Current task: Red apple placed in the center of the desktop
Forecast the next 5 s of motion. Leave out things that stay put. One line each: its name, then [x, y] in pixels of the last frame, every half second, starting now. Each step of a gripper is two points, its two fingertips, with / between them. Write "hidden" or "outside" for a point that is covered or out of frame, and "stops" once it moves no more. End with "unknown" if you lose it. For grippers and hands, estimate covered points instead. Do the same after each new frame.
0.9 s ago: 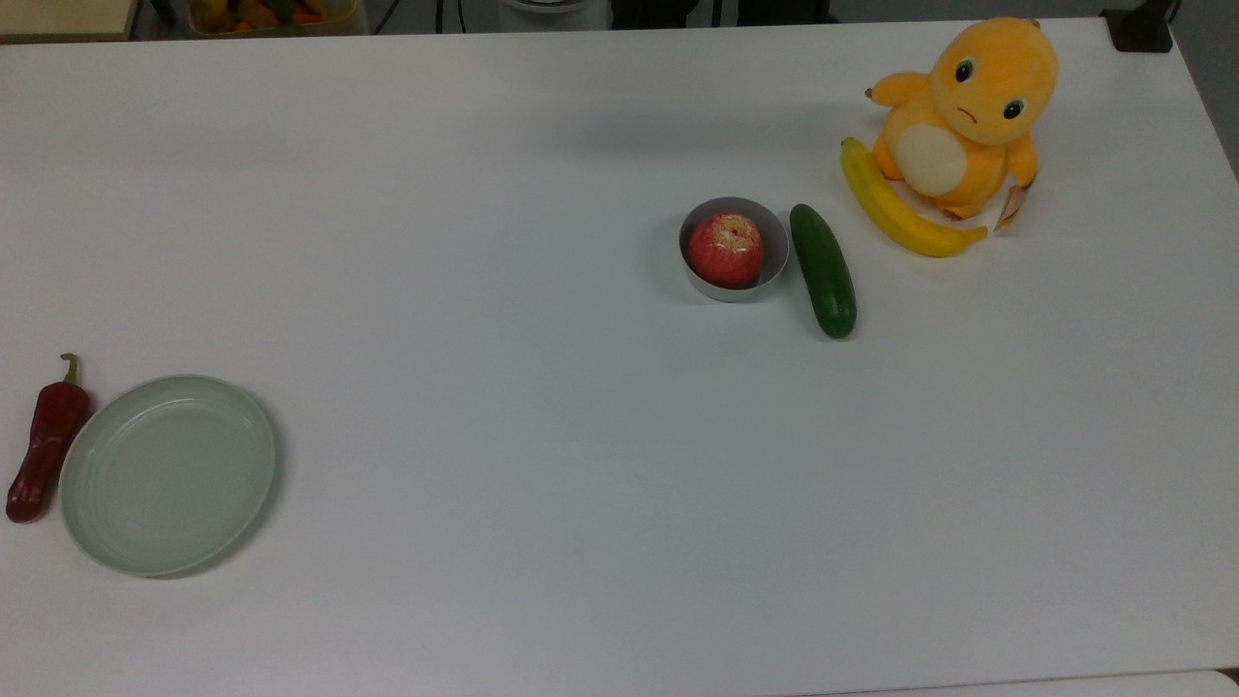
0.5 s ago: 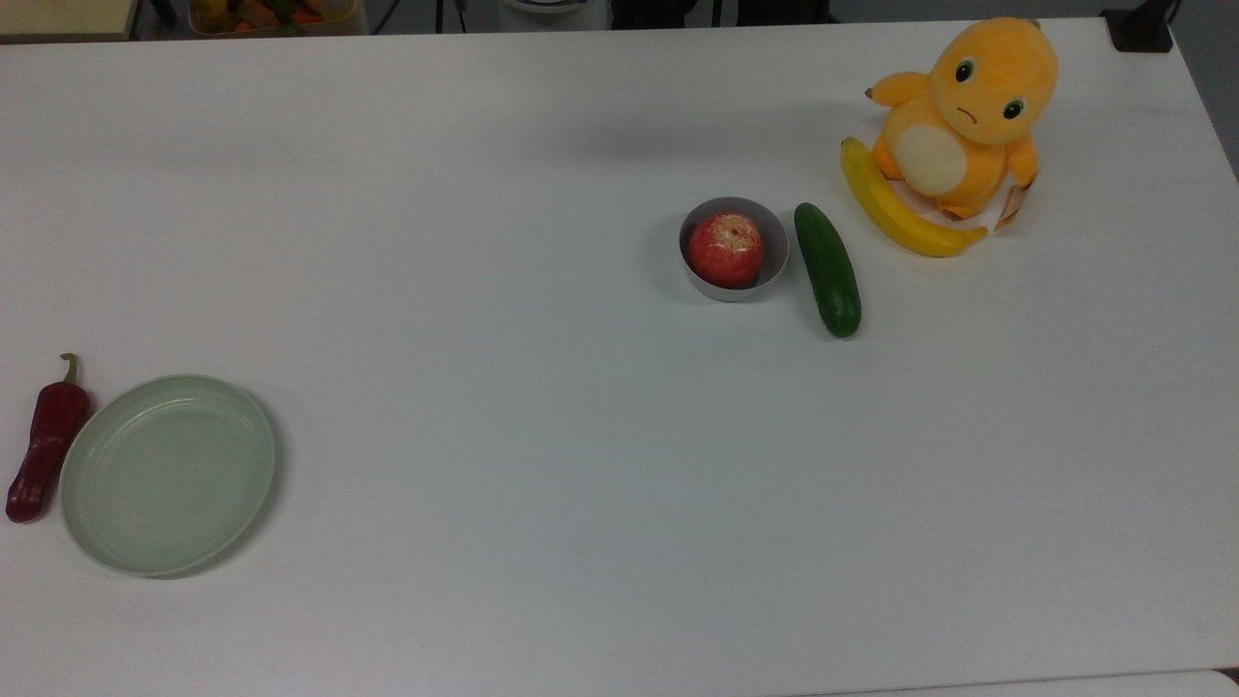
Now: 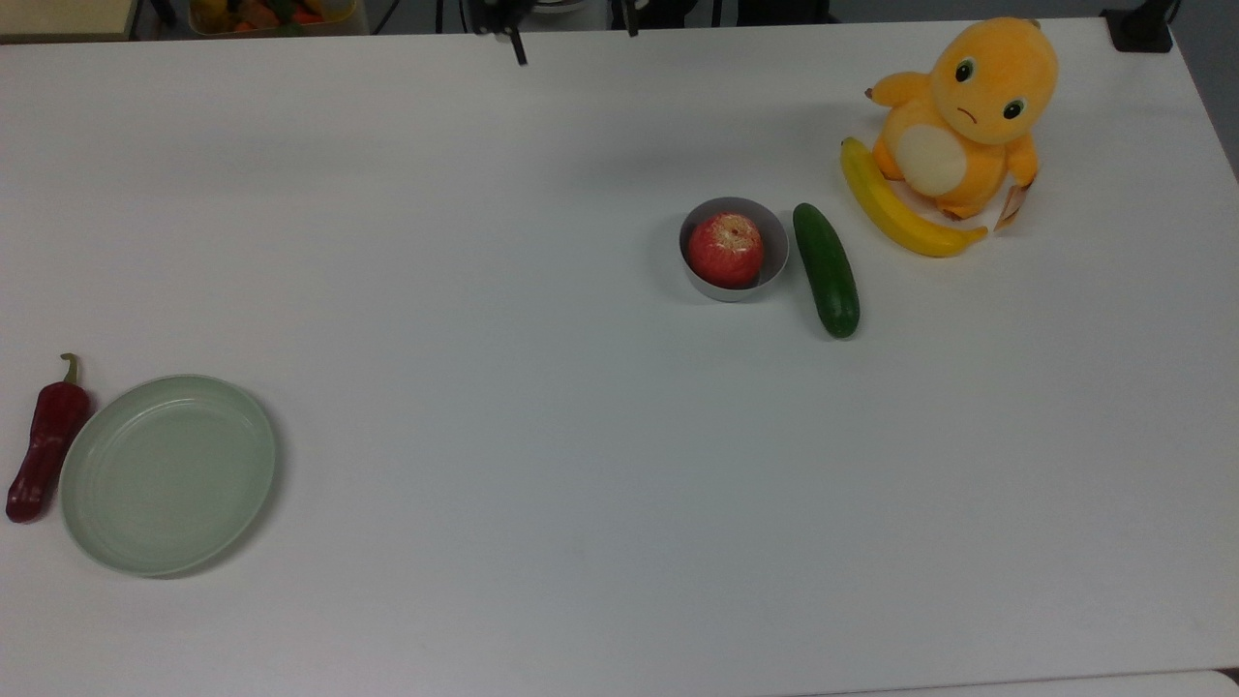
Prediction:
red apple: [726, 250] [726, 250] [726, 250] [726, 250] [726, 250] [728, 252] [728, 252] [728, 252] [728, 224] [697, 172] [641, 172]
gripper: [526, 59]/[626, 33] [611, 141]/[698, 101] [666, 214]/[737, 169] [690, 243]/[754, 197] [696, 259]/[756, 212] [697, 262]/[753, 218] [703, 260]/[745, 226] [703, 260]/[745, 226] [704, 230]/[750, 197] [667, 172]/[722, 141] [611, 172]/[672, 145]

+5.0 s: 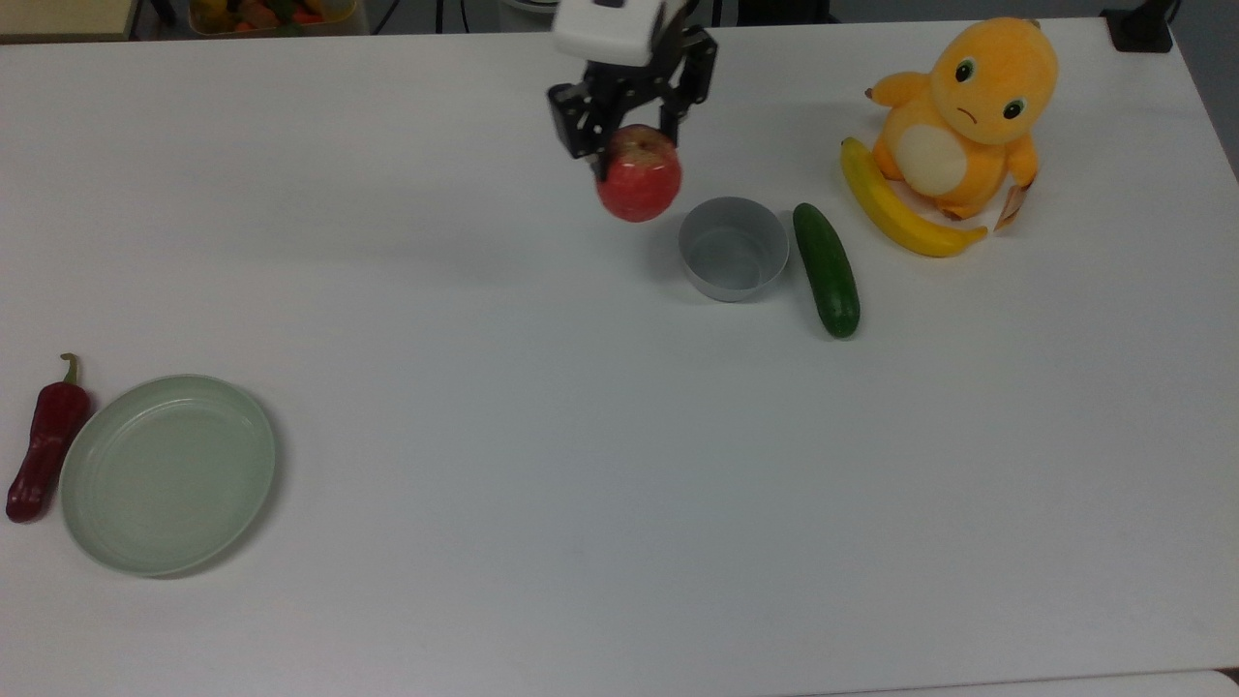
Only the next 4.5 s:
red apple: [637, 172] [501, 185] [440, 229] [437, 255] stops
gripper: [603, 173]/[665, 146] [460, 182]/[528, 160] [398, 225]/[461, 204] [405, 252]/[463, 233] [405, 261]/[462, 242] [398, 259]/[474, 234] [391, 256]/[470, 231] [344, 126]/[440, 100] outside [466, 30]/[574, 25]

